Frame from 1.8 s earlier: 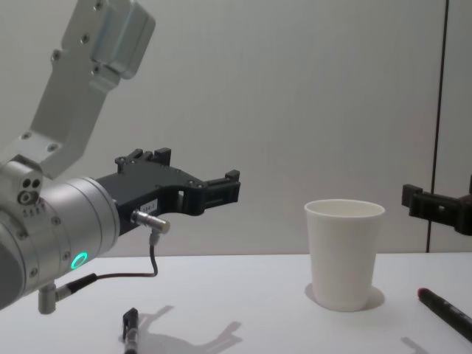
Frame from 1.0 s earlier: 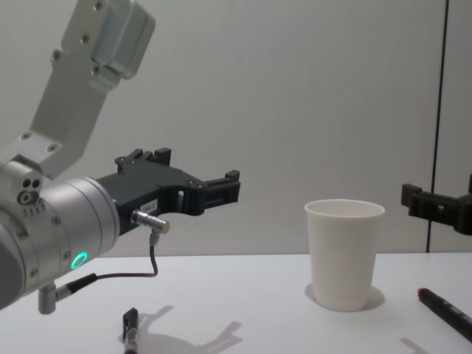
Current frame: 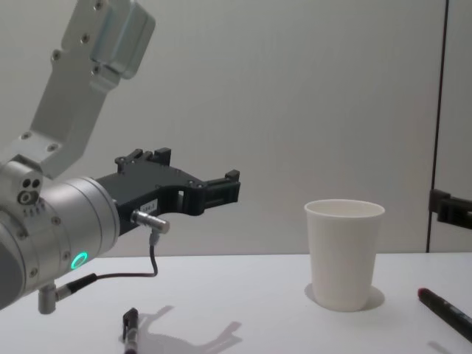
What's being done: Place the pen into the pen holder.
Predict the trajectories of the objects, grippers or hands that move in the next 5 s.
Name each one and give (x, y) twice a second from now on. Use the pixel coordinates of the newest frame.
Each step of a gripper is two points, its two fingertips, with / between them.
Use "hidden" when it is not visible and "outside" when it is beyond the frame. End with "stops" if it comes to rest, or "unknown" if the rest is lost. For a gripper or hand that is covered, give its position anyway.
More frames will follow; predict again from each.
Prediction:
right gripper: (436, 198)/(471, 187) (462, 199)/(471, 190) outside outside outside outside outside (467, 257)/(471, 248) (460, 273)/(471, 264) (448, 291)/(471, 281) (435, 301)/(471, 291)

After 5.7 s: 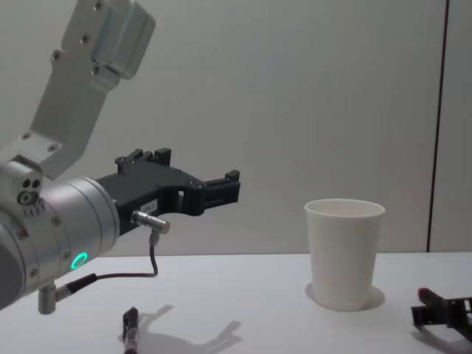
black marker with red ends: (457, 321) (457, 321) (457, 321) (457, 321) (457, 321) (458, 321) (458, 320) (452, 300) (447, 252) (439, 186) (416, 112)
right gripper: (417, 316)/(471, 305) (417, 317)/(471, 306) (417, 318)/(471, 307) (418, 318)/(471, 308) (425, 317)/(471, 308) (438, 315)/(469, 309) (445, 313)/(461, 308) (439, 293)/(455, 289) (435, 246)/(452, 241) (428, 181)/(446, 175) (406, 109)/(424, 102)

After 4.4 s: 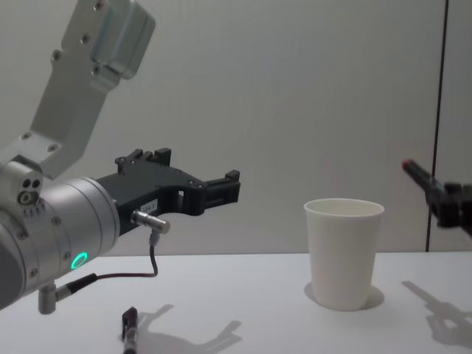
black marker with red ends: (444, 201) (421, 127) (395, 93) (370, 107) (350, 125) (347, 131) (347, 141) (343, 148) (325, 220) (357, 232) (357, 232)
right gripper: (432, 195)/(451, 190) (411, 124)/(429, 117) (385, 90)/(402, 82) (359, 100)/(375, 92) (337, 117)/(353, 108) (334, 122)/(350, 114) (336, 131)/(351, 122) (330, 139)/(346, 131) (321, 141)/(347, 131) (308, 147)/(358, 128) (308, 145)/(364, 125)

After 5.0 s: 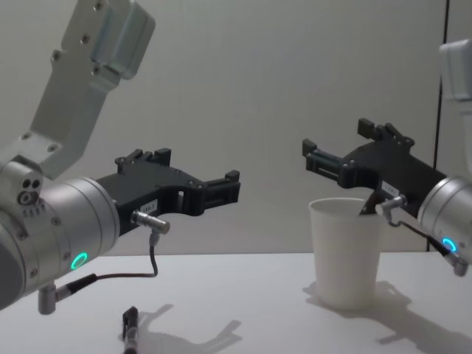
left gripper: (164, 153)/(233, 176) (164, 153)/(233, 176) (164, 153)/(233, 176) (164, 153)/(233, 176) (164, 153)/(233, 176) (164, 153)/(233, 176) (166, 157)/(235, 178) (145, 165)/(215, 184) (127, 177)/(199, 196) (109, 189)/(183, 209) (94, 204)/(170, 223)
right gripper: (308, 145)/(364, 125) (338, 128)/(398, 113) (360, 123)/(422, 112) (385, 150)/(450, 140) (406, 184)/(471, 174) (409, 192)/(471, 181) stops

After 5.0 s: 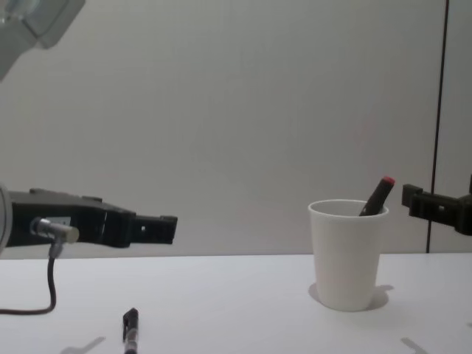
left gripper: (94, 204)/(170, 223) (102, 227)/(177, 247) (110, 251)/(184, 271) (118, 274)/(191, 294) (121, 295)/(191, 314) (122, 312)/(192, 331) (120, 322)/(189, 341) (114, 325)/(180, 343) (111, 327)/(176, 344) (109, 328)/(174, 344) (108, 328)/(172, 344)

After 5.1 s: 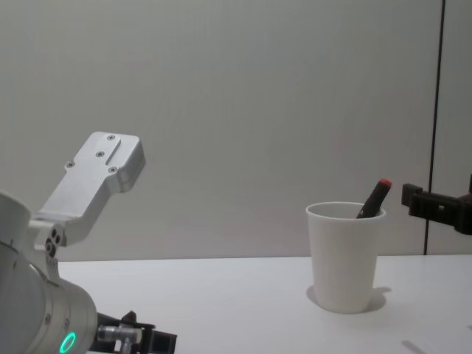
black pen with clear barrel: (127, 345) (127, 345) (127, 345) (123, 346) (123, 347) (126, 346) (134, 345) (142, 342) (137, 333) (127, 281) (125, 229)
left gripper: (108, 328)/(172, 344) (111, 330)/(169, 344) (116, 332)/(167, 344) (116, 331)/(161, 343) (117, 331)/(157, 341) (126, 332)/(157, 341) (140, 333)/(158, 339) (146, 331)/(158, 335) (142, 321)/(153, 324) (132, 268)/(143, 271) (127, 218)/(138, 221)

